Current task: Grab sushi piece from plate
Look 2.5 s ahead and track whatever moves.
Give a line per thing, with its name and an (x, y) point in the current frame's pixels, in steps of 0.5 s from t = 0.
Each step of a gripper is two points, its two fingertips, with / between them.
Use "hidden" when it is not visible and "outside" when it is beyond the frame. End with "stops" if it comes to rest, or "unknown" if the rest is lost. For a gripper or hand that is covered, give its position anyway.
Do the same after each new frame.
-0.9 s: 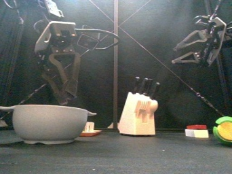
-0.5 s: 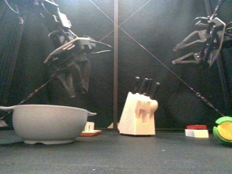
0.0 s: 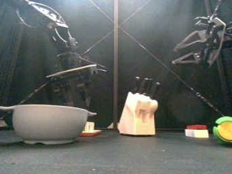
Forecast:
white sushi piece: (89, 127) (89, 127) (89, 127) (89, 127) (87, 127) (87, 116)
left gripper: (72, 111)/(88, 107) (73, 120)/(94, 117) (76, 126)/(97, 124) (77, 129)/(97, 128) (81, 129)/(93, 128) (82, 118)/(94, 117)
right gripper: (173, 50)/(172, 62) (173, 52)/(173, 64) (173, 53)/(173, 65) stops

